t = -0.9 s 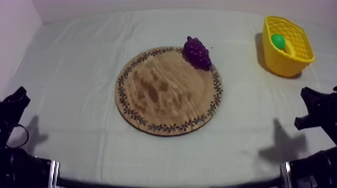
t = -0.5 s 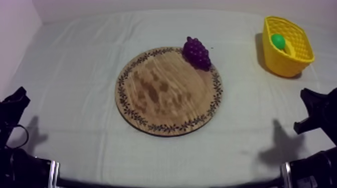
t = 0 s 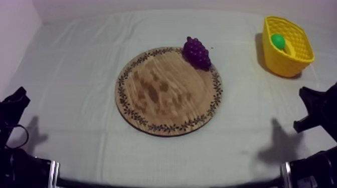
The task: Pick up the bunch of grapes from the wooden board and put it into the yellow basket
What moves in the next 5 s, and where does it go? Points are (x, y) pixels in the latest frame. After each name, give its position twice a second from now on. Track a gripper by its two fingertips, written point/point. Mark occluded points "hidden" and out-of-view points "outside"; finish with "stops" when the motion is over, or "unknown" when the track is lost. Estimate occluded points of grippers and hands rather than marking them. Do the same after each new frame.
purple bunch of grapes: (197, 54) (197, 54) (197, 54) (197, 54) (197, 54) (197, 54) (197, 54) (197, 54) (201, 50) (213, 45) (254, 34)
robot's right gripper: (304, 94)/(304, 94) (312, 58)/(312, 58) (287, 1)/(287, 1) outside (206, 13)/(222, 9) (191, 27)/(220, 18) (188, 44)/(215, 34) (183, 52)/(208, 42) (188, 57)/(205, 49) (200, 46)/(218, 38) (249, 20)/(268, 17)

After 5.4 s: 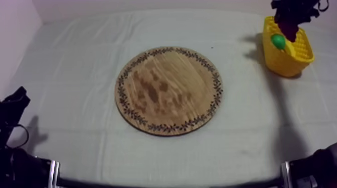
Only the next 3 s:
purple bunch of grapes: (287, 25) (282, 45) (279, 52) stops
robot's right gripper: (276, 22)/(295, 22) (274, 32)/(300, 34) (277, 27)/(303, 29) (304, 44)/(309, 44) (316, 83)/(317, 83) (317, 96)/(318, 96) (314, 92)/(314, 92)

